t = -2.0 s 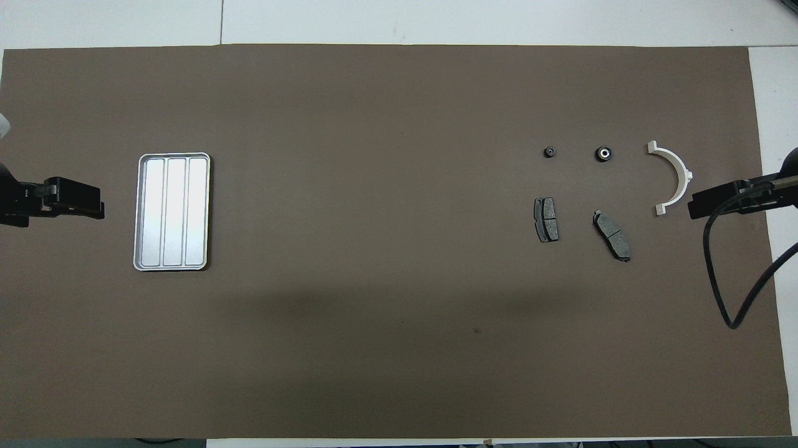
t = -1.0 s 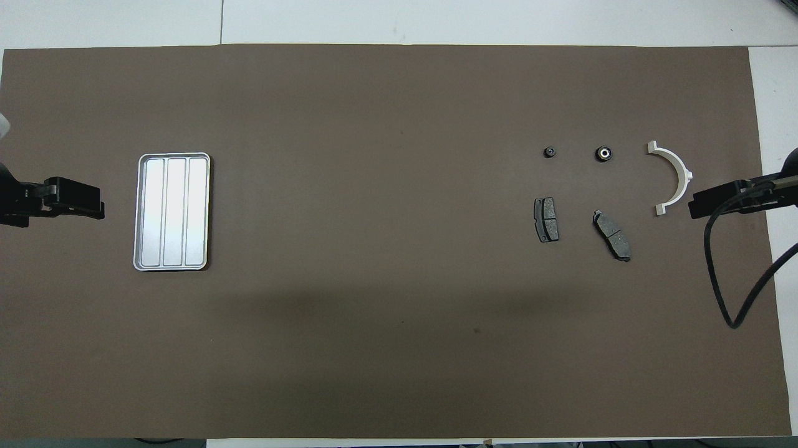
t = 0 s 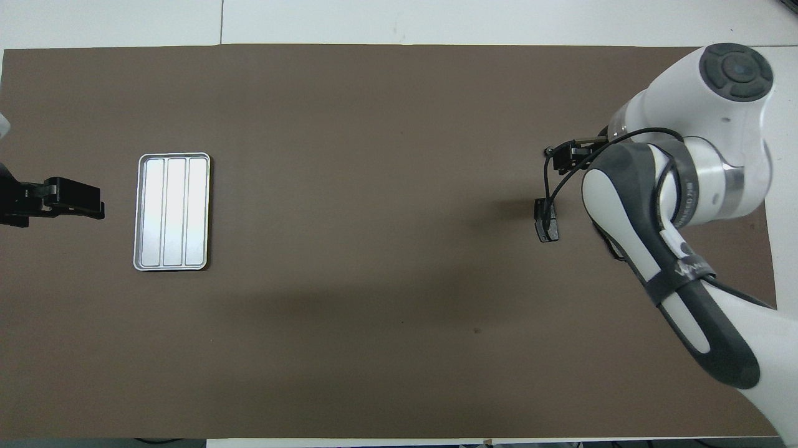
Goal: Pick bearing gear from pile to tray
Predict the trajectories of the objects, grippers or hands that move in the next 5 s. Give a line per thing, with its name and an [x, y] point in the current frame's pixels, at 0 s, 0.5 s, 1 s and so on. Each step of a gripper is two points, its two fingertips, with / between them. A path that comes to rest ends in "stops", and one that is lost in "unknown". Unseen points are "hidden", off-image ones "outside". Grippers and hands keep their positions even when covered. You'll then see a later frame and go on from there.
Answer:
robot's right gripper: [610, 168]/[561, 169] [576, 158]/[533, 156] [571, 158]/[529, 155] [570, 154]/[539, 151] [555, 153]/[541, 151] [553, 153]/[543, 151] [572, 154]/[559, 154] [411, 205]/[398, 199] [350, 235]/[339, 228] [357, 230]/[348, 224] [361, 232]/[352, 226]

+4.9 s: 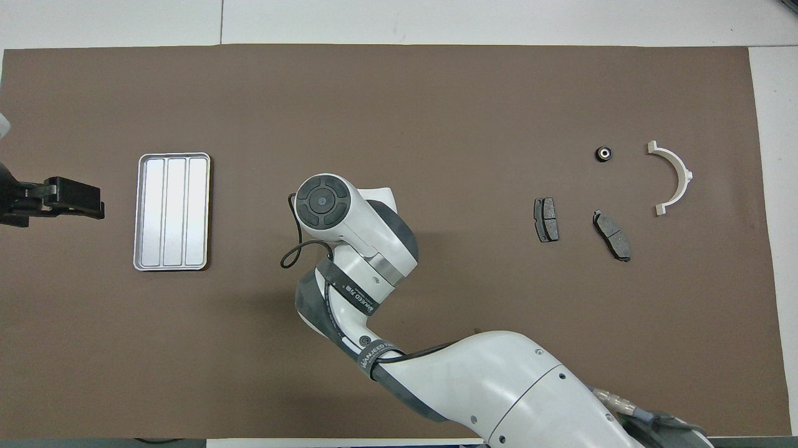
robot's left gripper: [96, 209]/[24, 218] [96, 209]/[24, 218] [115, 215]/[43, 219] [202, 231]/[131, 226] [248, 215]/[179, 221] [356, 218]/[307, 235] [373, 224]/[338, 242] [373, 226]/[343, 244] [368, 223]/[346, 237] [368, 222]/[345, 236] [361, 227]/[352, 232]
robot's right gripper: [361, 232]/[352, 226] [387, 228]/[363, 214] [522, 154]/[468, 145] [639, 131]/[585, 129] [643, 152]/[598, 147] [631, 150]/[588, 146] [627, 157]/[584, 153] [620, 156]/[590, 154] [617, 156]/[601, 155] [627, 157]/[610, 157] [659, 146]/[638, 149]

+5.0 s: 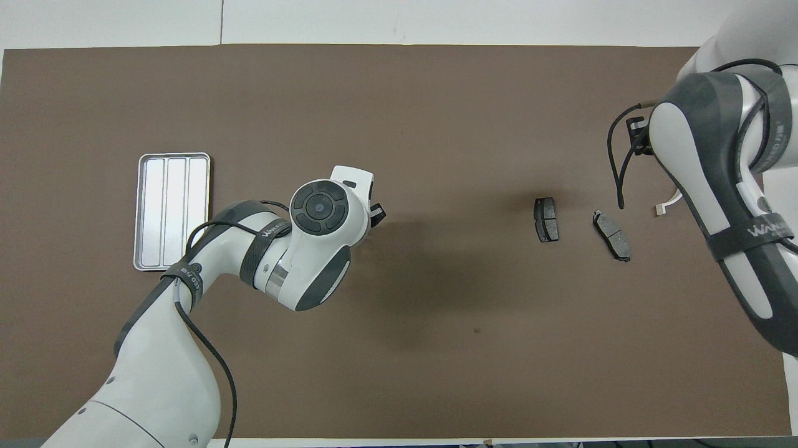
small black bearing gear: hidden [233, 195] [185, 201] [161, 217] [172, 229] [174, 236] [174, 236] [173, 236] hidden hidden [173, 236]
robot's left gripper: [361, 227]/[352, 232] [296, 205]/[285, 210] [165, 204]/[152, 205] [165, 220]/[154, 221] [172, 229]/[161, 230] [180, 234]/[163, 235] [189, 213]/[144, 216] [230, 201]/[184, 212] [302, 211]/[259, 228] [369, 197]/[330, 216] [380, 206]/[342, 225]
robot's right gripper: [659, 146]/[638, 149] [658, 145]/[634, 150] [588, 161]/[564, 161] [424, 211]/[404, 204] [373, 228]/[357, 221] [373, 222]/[358, 215] [375, 224]/[358, 217] [412, 199]/[373, 179] [460, 177]/[416, 163] [517, 151]/[470, 149] [621, 141]/[568, 145]

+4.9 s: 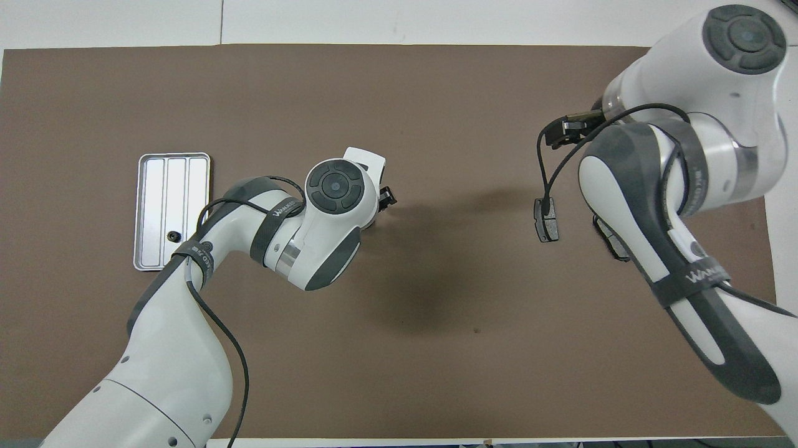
robot's left gripper: [378, 204]/[340, 223] [379, 212]/[345, 230] [363, 216]/[350, 224] [267, 190]/[251, 197] [172, 174]/[155, 176] [180, 175]/[164, 177] [178, 181]/[162, 183] [182, 175]/[144, 180] [123, 179]/[66, 191] [98, 192]/[35, 204] [107, 190]/[41, 199]
robot's right gripper: [607, 139]/[555, 143] [710, 175]/[646, 180] [756, 205]/[684, 209] [760, 215]/[688, 218] [748, 219]/[679, 222] [746, 219]/[677, 221] [746, 215]/[677, 218] [748, 204]/[679, 207] stops

